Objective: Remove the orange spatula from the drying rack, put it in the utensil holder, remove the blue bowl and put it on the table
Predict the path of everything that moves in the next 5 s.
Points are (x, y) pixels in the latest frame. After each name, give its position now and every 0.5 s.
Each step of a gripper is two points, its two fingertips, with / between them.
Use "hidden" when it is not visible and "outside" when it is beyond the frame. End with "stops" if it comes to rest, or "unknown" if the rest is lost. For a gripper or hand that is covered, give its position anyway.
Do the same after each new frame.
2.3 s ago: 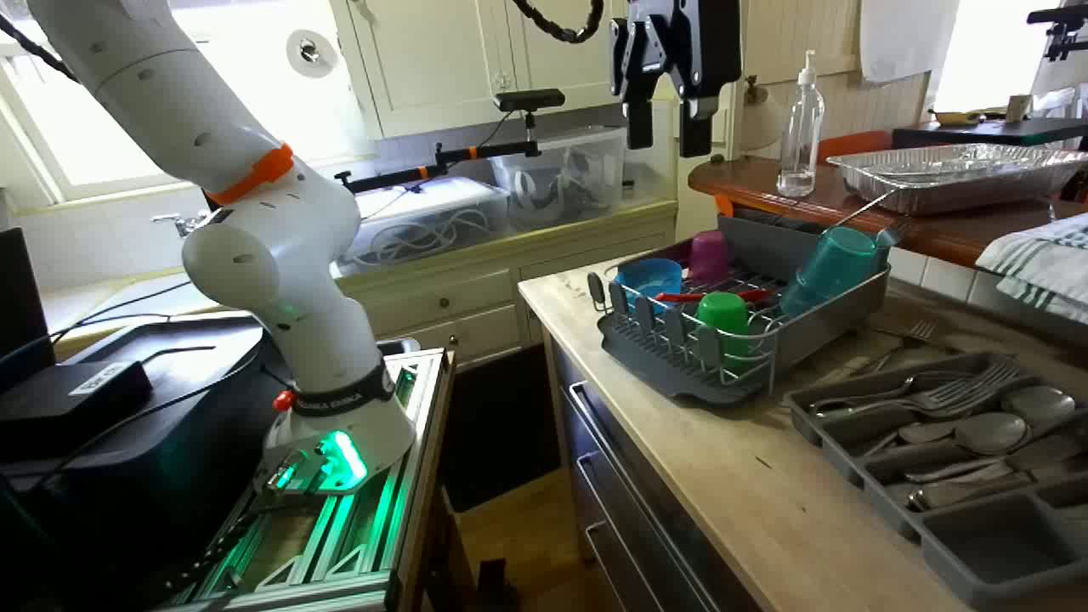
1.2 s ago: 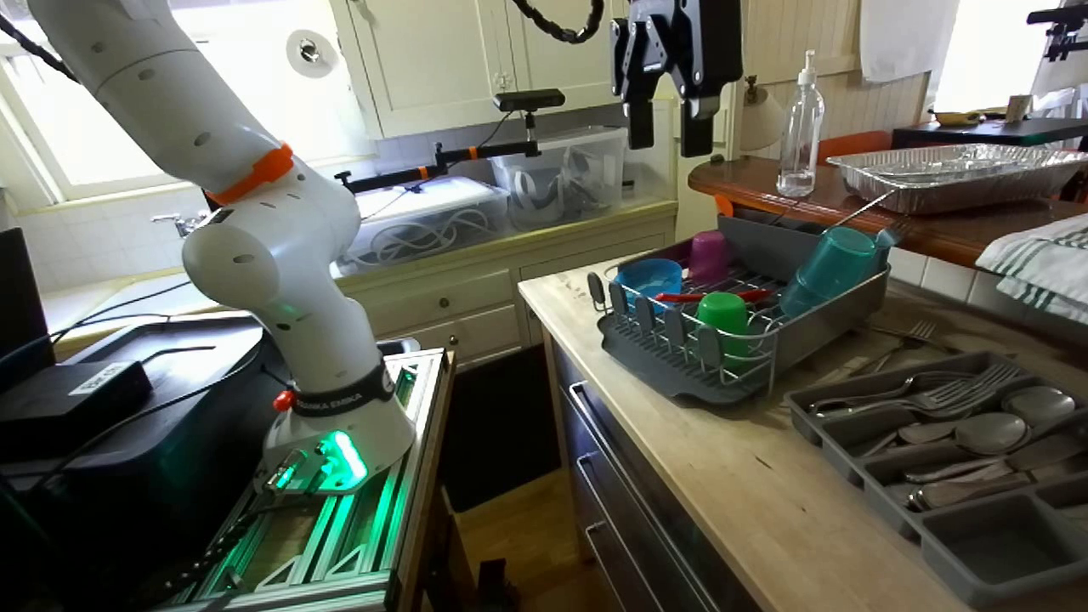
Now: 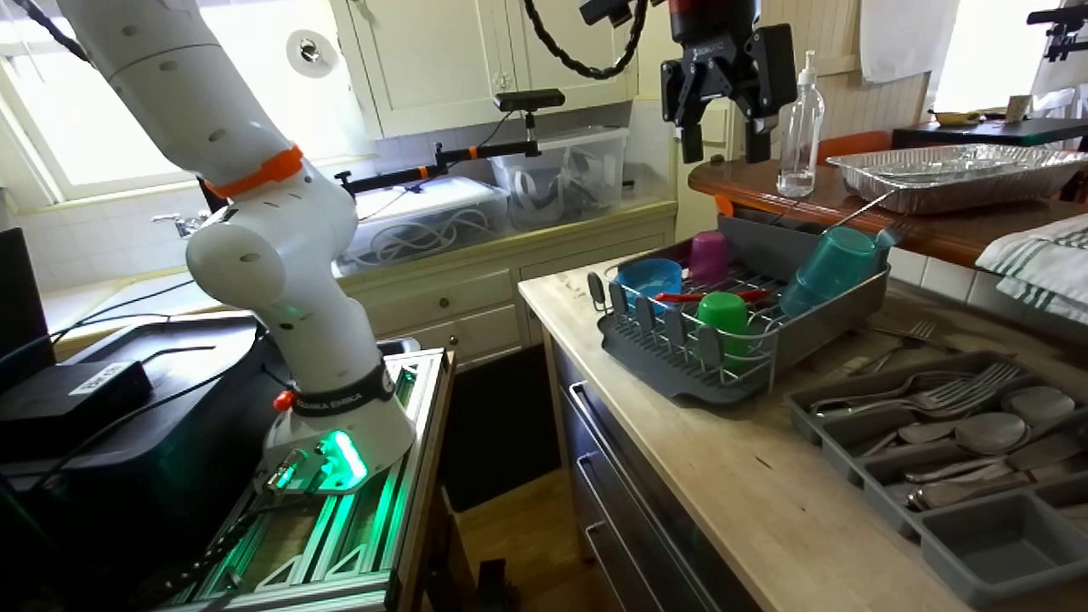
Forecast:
orange spatula: (719, 299) (719, 299) (719, 299) (719, 299) (719, 299) (719, 299) (717, 297) (720, 288) (701, 274) (688, 271) (708, 263)
gripper: (758, 163)/(696, 164) (744, 194)/(694, 185) (722, 244)/(672, 226) (700, 275)/(652, 250) (698, 284)/(652, 257) (684, 309)/(653, 284) (676, 303)/(668, 296) (680, 291)/(675, 287) (675, 249)/(669, 246) (648, 252)/(641, 249) (679, 227)/(673, 226)

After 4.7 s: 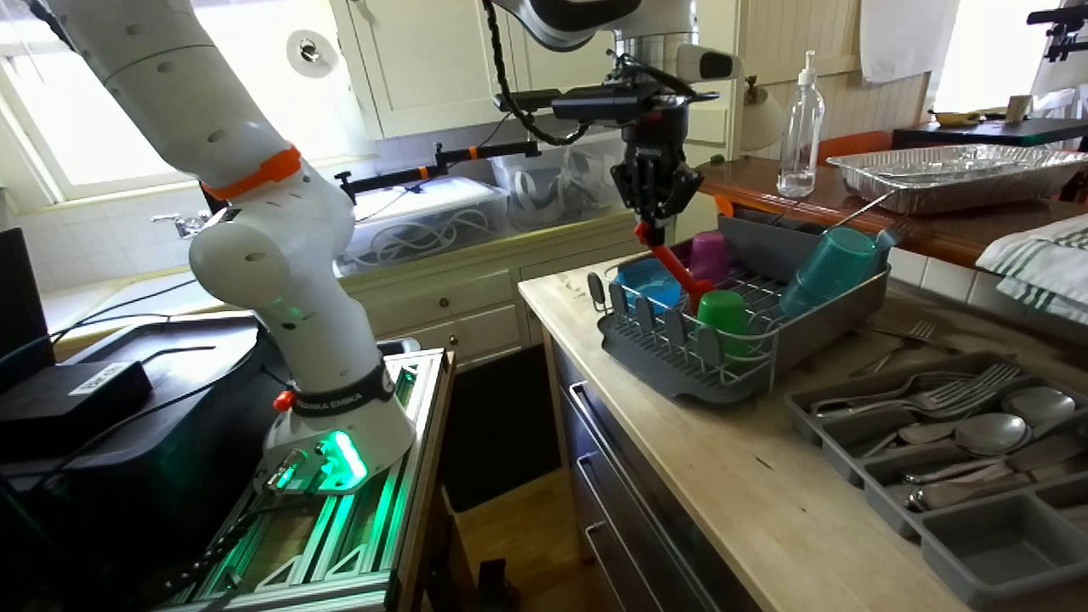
orange spatula: (685, 275) (728, 253) (751, 249) (765, 242) (804, 225) (910, 210) (940, 245) (923, 304) (918, 308) (985, 297) (1028, 316)
green cup: (726, 326) (747, 334) stops
gripper: (656, 246)/(650, 245) (689, 209)/(684, 209) (680, 201)/(677, 201) (681, 180)/(677, 182) (694, 168)/(691, 170) (794, 148)/(788, 150) (839, 196)/(831, 194) (837, 260)/(829, 256) (841, 270)/(834, 266) (898, 260)/(889, 255) (949, 273)/(939, 267)

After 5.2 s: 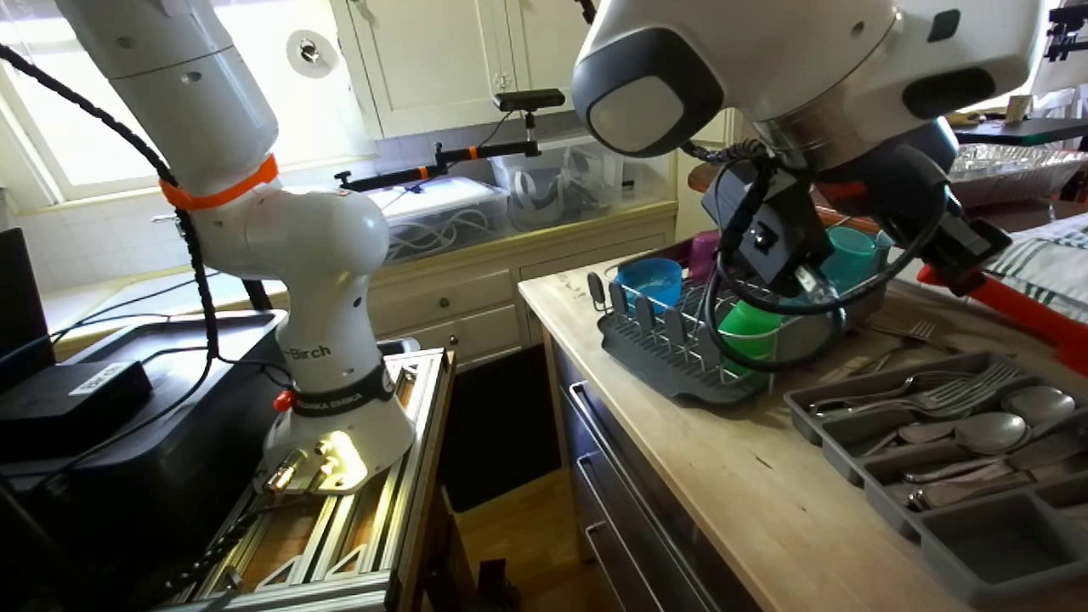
orange spatula: (1044, 325) (1052, 337) (1038, 326) (1045, 340) (1070, 350) (1078, 362) (1070, 372) (1049, 379) (1004, 397) (969, 411) (969, 411)
gripper: (964, 291)/(954, 284) (972, 304)/(961, 297) (963, 296)/(953, 289) (969, 304)/(958, 297) (1010, 334)/(999, 327) (1031, 348)/(1019, 340) (1008, 357)/(997, 350) (925, 380)/(916, 373) (860, 409)/(830, 376) (907, 300)/(833, 263) (846, 258)/(770, 234)

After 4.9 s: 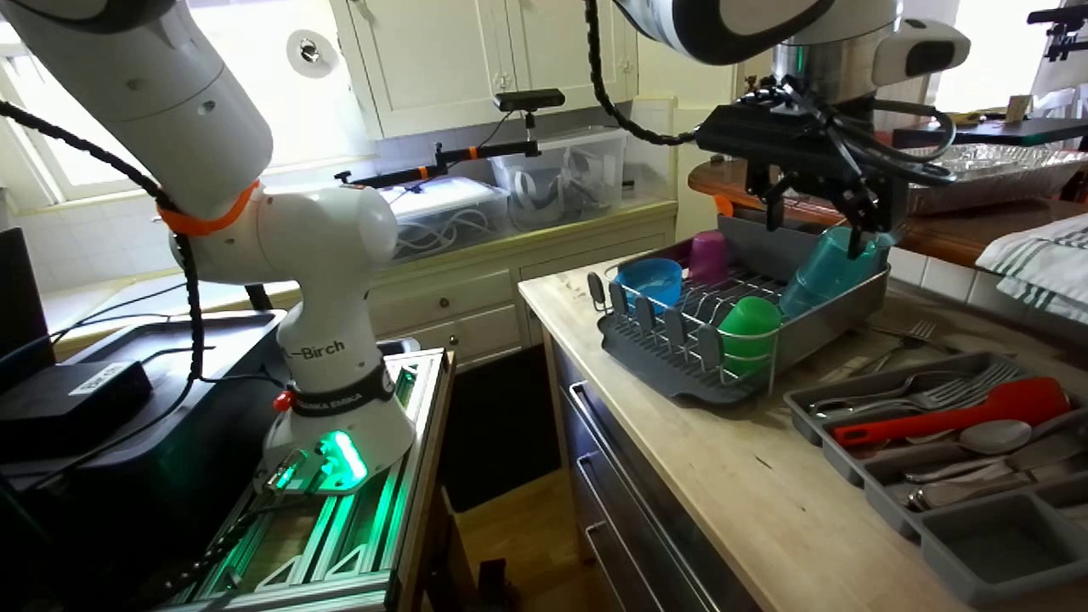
blue bowl: (649, 284) (649, 284) (649, 284) (649, 284) (649, 284) (649, 284) (649, 284) (649, 284) (649, 284) (652, 280) (660, 254)
gripper: (853, 259)/(777, 234) (845, 258)/(769, 235) (801, 241)/(733, 226) (730, 247)/(676, 226) (713, 254)/(662, 230) (675, 281)/(634, 251) (650, 301)/(619, 269) (669, 301)/(642, 273) (680, 298)/(665, 287) (676, 294)/(674, 293) (684, 261)/(682, 260)

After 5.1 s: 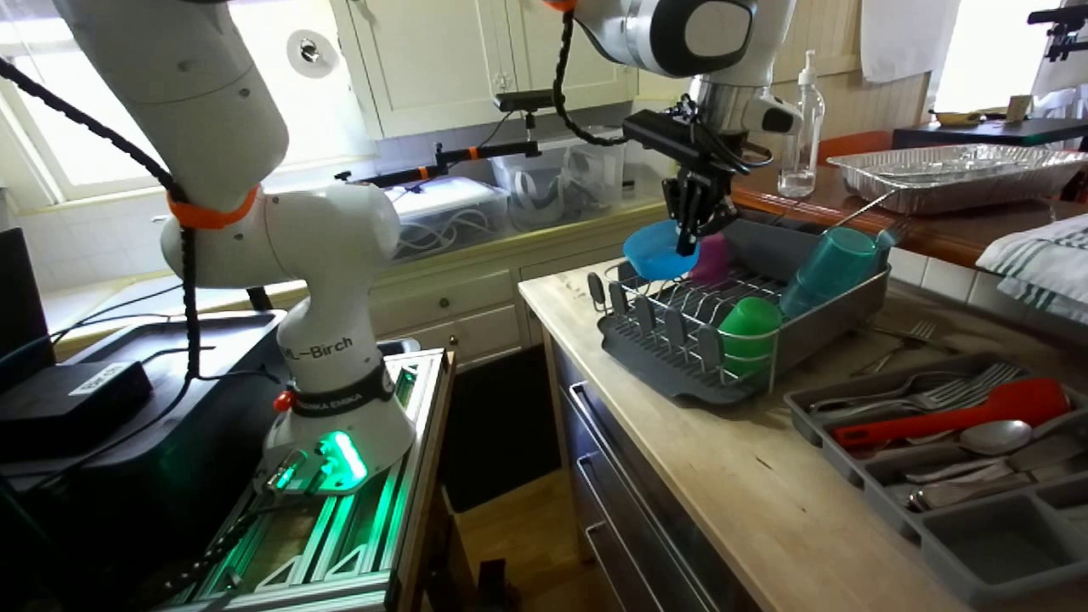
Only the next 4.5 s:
blue bowl: (661, 250) (651, 230) (635, 196) (633, 189) (634, 189) (644, 194) (673, 179) (708, 155) (731, 144) (753, 133)
gripper: (685, 258)/(683, 257) (678, 234)/(676, 233) (665, 190)/(663, 190) (668, 183)/(665, 183) (670, 182)/(668, 182) (679, 193)/(677, 193) (707, 169)/(705, 168) (739, 127)/(737, 127) (761, 114)/(761, 114) (762, 112)/(761, 112)

